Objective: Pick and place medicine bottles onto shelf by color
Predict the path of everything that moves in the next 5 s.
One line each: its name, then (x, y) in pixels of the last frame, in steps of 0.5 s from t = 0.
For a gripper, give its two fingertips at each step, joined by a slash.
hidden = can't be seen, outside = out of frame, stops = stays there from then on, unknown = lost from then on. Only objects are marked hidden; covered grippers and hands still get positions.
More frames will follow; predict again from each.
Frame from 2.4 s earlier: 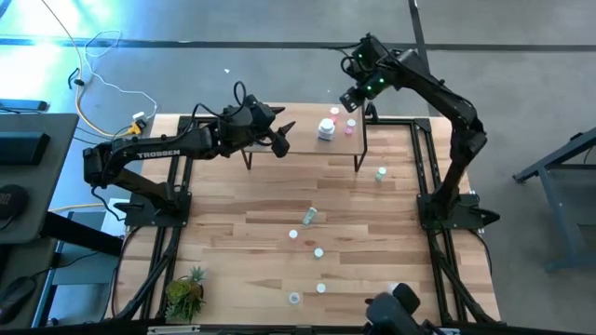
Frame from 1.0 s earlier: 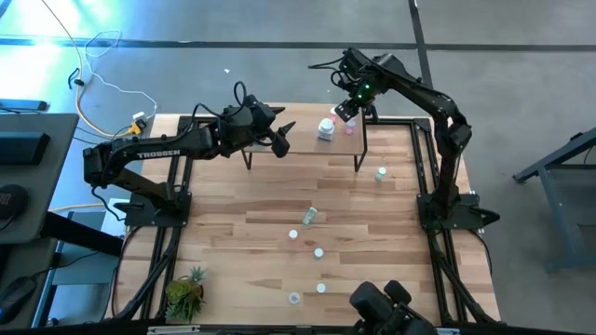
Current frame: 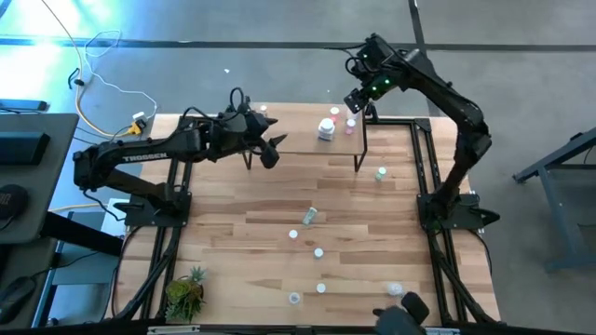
robot's left gripper: (278, 122)/(286, 135) (267, 142)/(271, 157) (257, 168)/(259, 184) (255, 190)/(255, 207) (251, 200)/(250, 217) stops
robot's right gripper: (352, 102)/(361, 96) (343, 121)/(352, 113) (333, 161)/(340, 151) (337, 205)/(342, 193) (340, 231)/(343, 217) (349, 228)/(352, 214) (341, 245)/(343, 232) (326, 254)/(326, 242) (318, 259)/(318, 246) stops

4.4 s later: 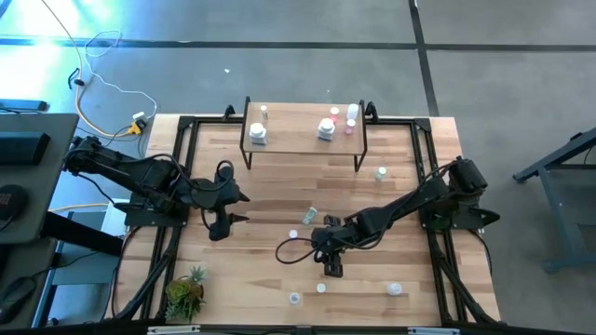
green bottle with white cap: (319, 253) (319, 253) (318, 253) (315, 252) (309, 248) (296, 218) (295, 160) (311, 114) (318, 92) (314, 93) (313, 95)
robot's left gripper: (249, 201)/(249, 218) (250, 200)/(249, 217) (250, 200)/(249, 217) (250, 198)/(250, 215) (250, 186)/(253, 203) (251, 169)/(255, 184) (248, 152)/(254, 166) (245, 144)/(252, 157) (249, 135)/(258, 147) (254, 127)/(264, 139) (256, 125)/(266, 137)
robot's right gripper: (317, 260)/(318, 248) (317, 257)/(318, 245) (317, 259)/(318, 247) (317, 256)/(318, 251) (311, 254)/(311, 249) (296, 224)/(297, 219) (293, 165)/(295, 159) (307, 115)/(310, 111) (321, 76)/(326, 73) (313, 81)/(317, 79) (314, 101)/(317, 98)

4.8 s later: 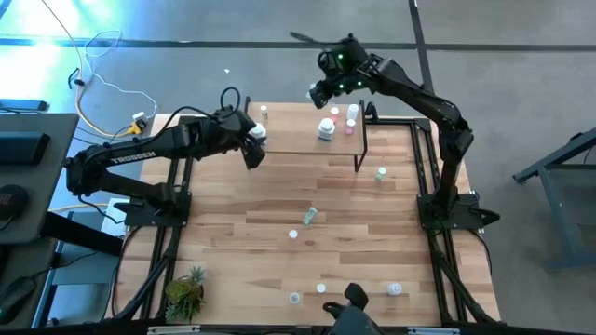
green bottle with white cap: (312, 93) (313, 99) (315, 104) (317, 110) stops
robot's left gripper: (256, 126)/(265, 138) (256, 126)/(266, 137) (256, 126)/(266, 138) (256, 126)/(266, 138) (256, 126)/(266, 138) (257, 126)/(266, 138) (263, 136)/(270, 149) (271, 155)/(276, 169) (281, 190)/(283, 207) (291, 215)/(291, 231) (294, 221)/(295, 236)
robot's right gripper: (311, 91)/(314, 88) (313, 107)/(317, 104) (314, 113)/(317, 110) (315, 114)/(318, 111) (314, 115)/(319, 110) (314, 111)/(320, 106) (318, 102)/(324, 97) (319, 101)/(325, 96) (319, 119)/(325, 113) (320, 133)/(325, 126) (322, 134)/(327, 128)

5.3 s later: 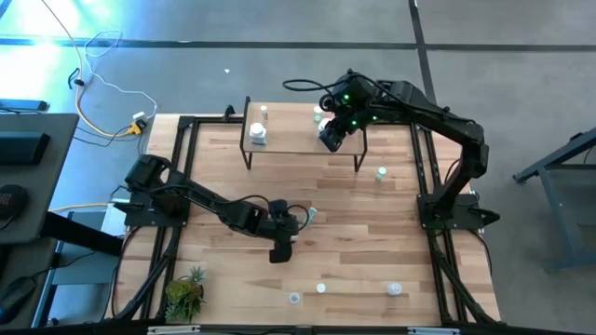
pink bottle with white cap: (293, 234) (293, 234) (293, 234) (295, 215) (287, 173) (269, 126) (263, 110) (268, 111) (273, 113) (276, 116) (277, 120)
robot's left gripper: (293, 225)/(294, 240) (294, 228)/(295, 240) (295, 231)/(295, 238) (297, 217)/(298, 224) (290, 170)/(292, 177) (267, 120)/(270, 127) (253, 85)/(258, 92) (264, 87)/(268, 92) (274, 107)/(278, 112) (276, 117)/(279, 122) (278, 121)/(281, 126)
robot's right gripper: (322, 134)/(327, 128) (322, 134)/(327, 128) (322, 134)/(327, 128) (322, 134)/(327, 128) (321, 133)/(327, 127) (318, 131)/(323, 125) (321, 123)/(327, 117) (326, 113)/(333, 107) stops

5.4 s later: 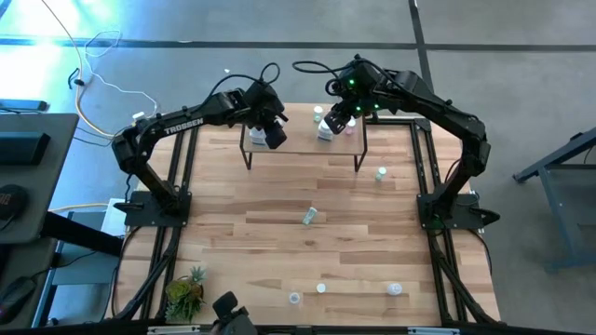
robot's left gripper: (277, 121)/(281, 128) (276, 119)/(282, 130) (274, 112)/(281, 123) (269, 112)/(276, 124) (273, 147)/(278, 159) (280, 171)/(282, 184) (280, 195)/(281, 210) (277, 209)/(278, 224) stops
robot's right gripper: (330, 114)/(337, 108) (330, 114)/(337, 108) (331, 114)/(338, 108) (341, 125)/(348, 118) (358, 148)/(365, 144) (368, 189)/(376, 186) (377, 228)/(385, 224) (389, 262)/(398, 255) (393, 284)/(405, 276) (390, 289)/(403, 282) (390, 291)/(403, 285)

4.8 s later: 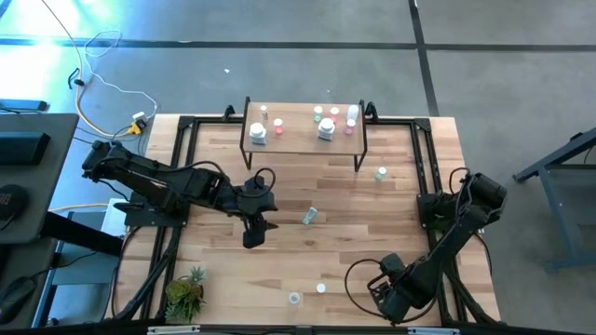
white bottle: hidden hidden hidden hidden hidden (306, 195) (300, 152) (295, 123) (290, 116) (287, 126) (287, 128)
robot's left gripper: (277, 211)/(277, 226) (277, 211)/(277, 226) (275, 201)/(276, 217) (267, 179)/(269, 194) (265, 164)/(268, 179) (263, 149)/(267, 163) (261, 137)/(266, 151) (270, 121)/(275, 137) (274, 112)/(280, 128) (283, 121)/(287, 136) (284, 125)/(287, 136)
robot's right gripper: (390, 291)/(403, 284) (393, 291)/(401, 287) (382, 292)/(389, 289) (354, 273)/(360, 270) (328, 244)/(333, 240) (310, 197)/(314, 193) (307, 146)/(311, 142) (304, 113)/(308, 108) (293, 122)/(296, 117) (292, 129)/(294, 124) (292, 130)/(295, 125)

